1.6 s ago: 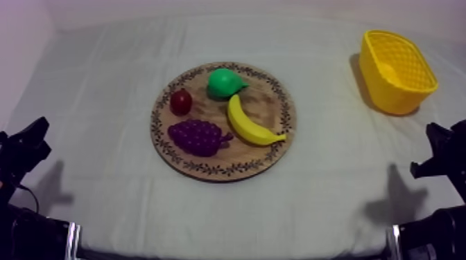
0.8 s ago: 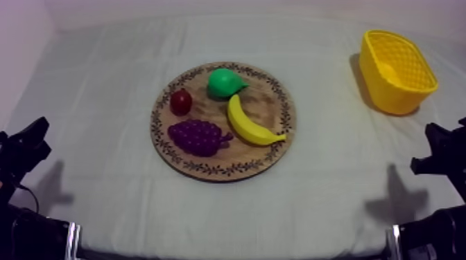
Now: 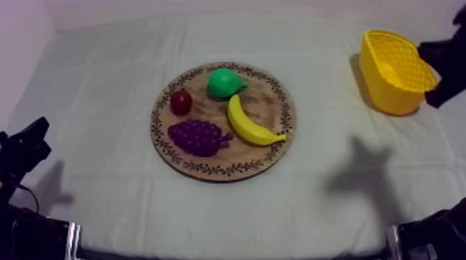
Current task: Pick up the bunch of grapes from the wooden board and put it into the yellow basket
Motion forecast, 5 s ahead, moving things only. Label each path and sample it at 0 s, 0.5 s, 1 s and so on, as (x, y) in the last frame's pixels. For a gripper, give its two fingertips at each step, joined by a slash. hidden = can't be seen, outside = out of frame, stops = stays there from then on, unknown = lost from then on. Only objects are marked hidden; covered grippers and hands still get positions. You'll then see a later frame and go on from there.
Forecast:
robot's right gripper: (426, 51)/(426, 51) outside outside outside (202, 29)/(203, 29) (191, 60)/(192, 57) (186, 73)/(194, 50) (188, 101)/(204, 46) (196, 125)/(207, 74) (199, 142)/(209, 98) (196, 153)/(206, 113)

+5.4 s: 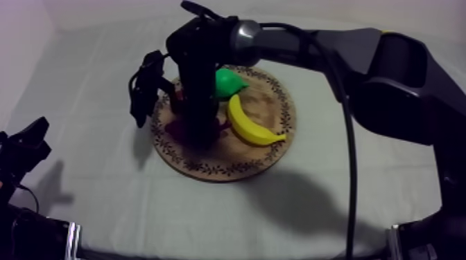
purple bunch of grapes: (195, 131) (229, 72) (267, 12) (348, 0) (397, 5) (404, 26) (410, 48) (394, 77) (395, 81) stops
robot's right gripper: (199, 141)/(206, 112) (217, 117)/(224, 85) (268, 32)/(285, 4) outside outside (396, 30)/(422, 30) (397, 49)/(422, 49) (388, 56)/(420, 54) (405, 41)/(438, 39) (434, 34)/(463, 34) (438, 72)/outside

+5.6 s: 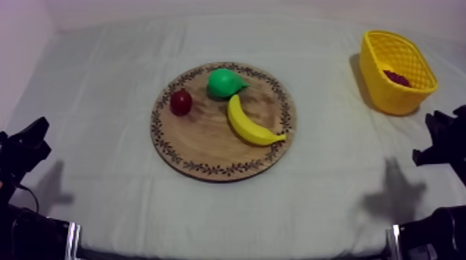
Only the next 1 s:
robot's right gripper: (430, 121)/(438, 119) (434, 128)/(435, 128) (433, 131)/(434, 131)

